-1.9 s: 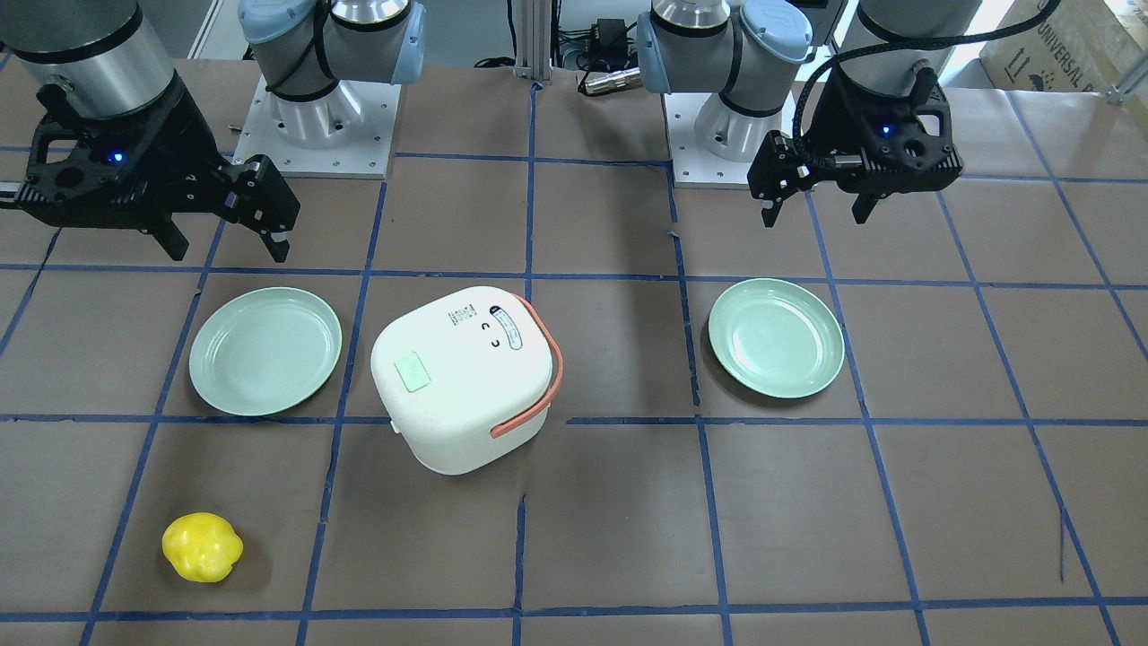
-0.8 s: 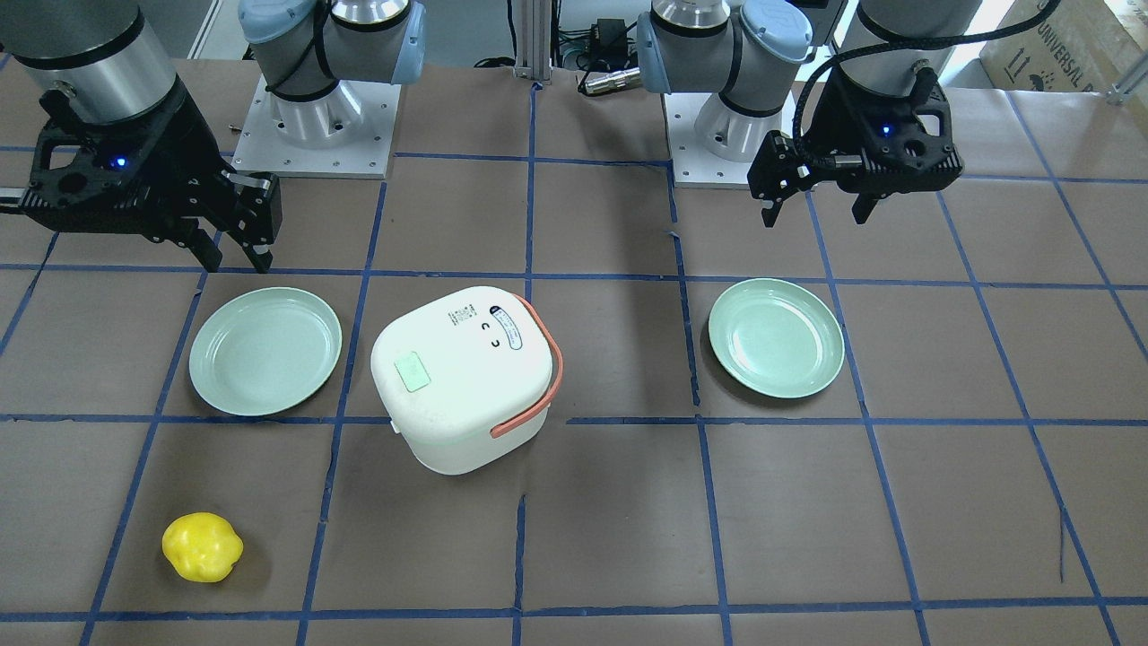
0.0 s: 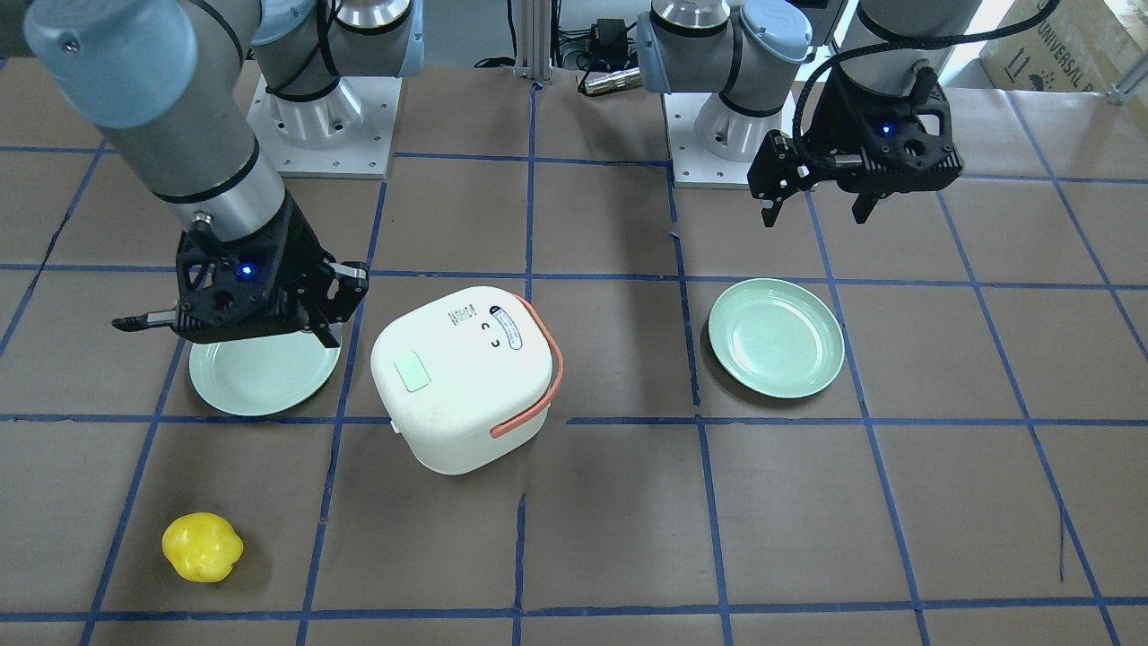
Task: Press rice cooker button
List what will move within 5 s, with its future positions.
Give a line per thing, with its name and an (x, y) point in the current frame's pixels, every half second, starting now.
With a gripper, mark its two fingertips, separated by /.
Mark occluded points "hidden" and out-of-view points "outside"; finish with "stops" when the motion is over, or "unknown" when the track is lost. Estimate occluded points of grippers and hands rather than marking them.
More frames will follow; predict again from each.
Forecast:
robot's right gripper: (330, 338)/(330, 338) (371, 392)/(371, 392) (400, 388)/(400, 388) (402, 371)/(401, 371) (404, 371)/(403, 371) (407, 371)/(407, 371) (408, 372)/(408, 373) (406, 372)/(406, 373) (400, 349)/(400, 349) stops

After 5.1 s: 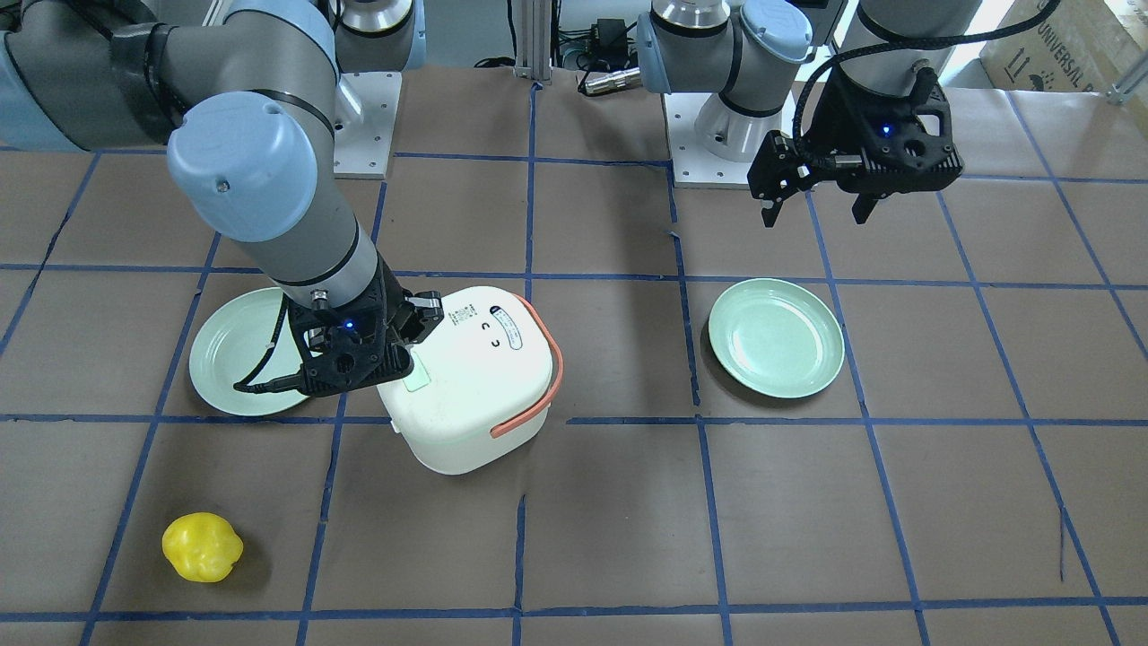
robot's right gripper: (401, 355)/(401, 355) (403, 362)/(402, 362) (404, 376)/(404, 376) (404, 382)/(403, 383) (405, 386)/(405, 386) (406, 388)/(406, 388) (407, 388)/(406, 388) (404, 374)/(403, 374) (394, 349)/(377, 353) (352, 323)/(256, 334) (303, 299)/(192, 307)

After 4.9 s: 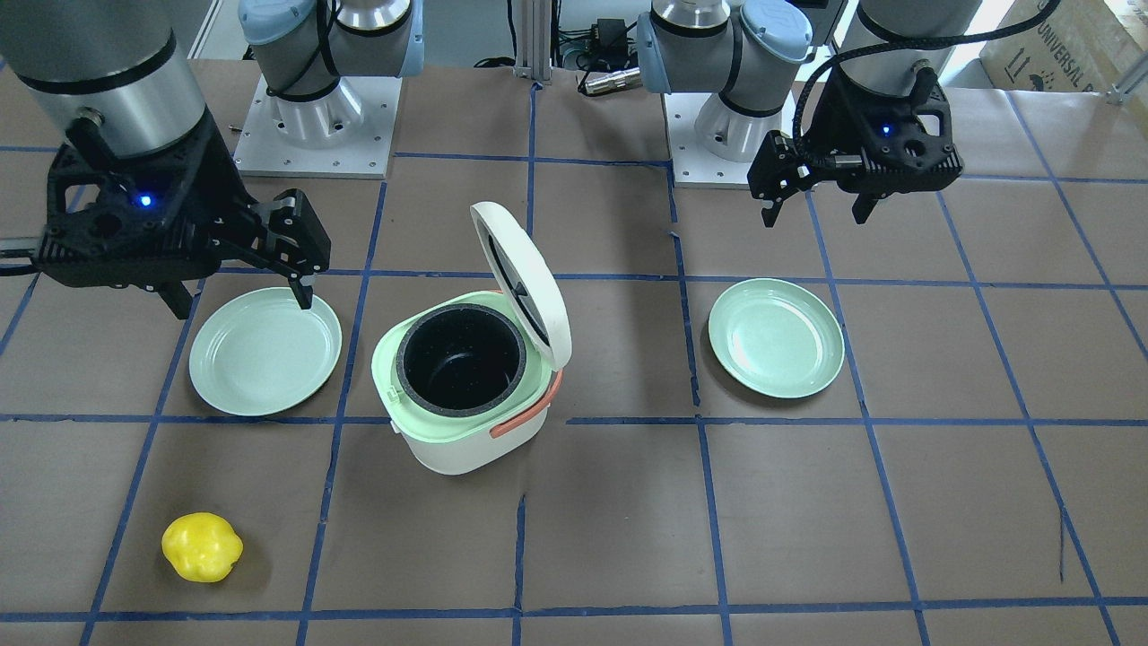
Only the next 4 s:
robot's right gripper: (305, 304)/(195, 312) (312, 291)/(201, 301) (308, 296)/(197, 307) (311, 246)/(207, 254) (299, 226)/(198, 234) (297, 226)/(197, 233) (306, 217)/(211, 224) (305, 222)/(211, 229) (308, 230)/(215, 237)

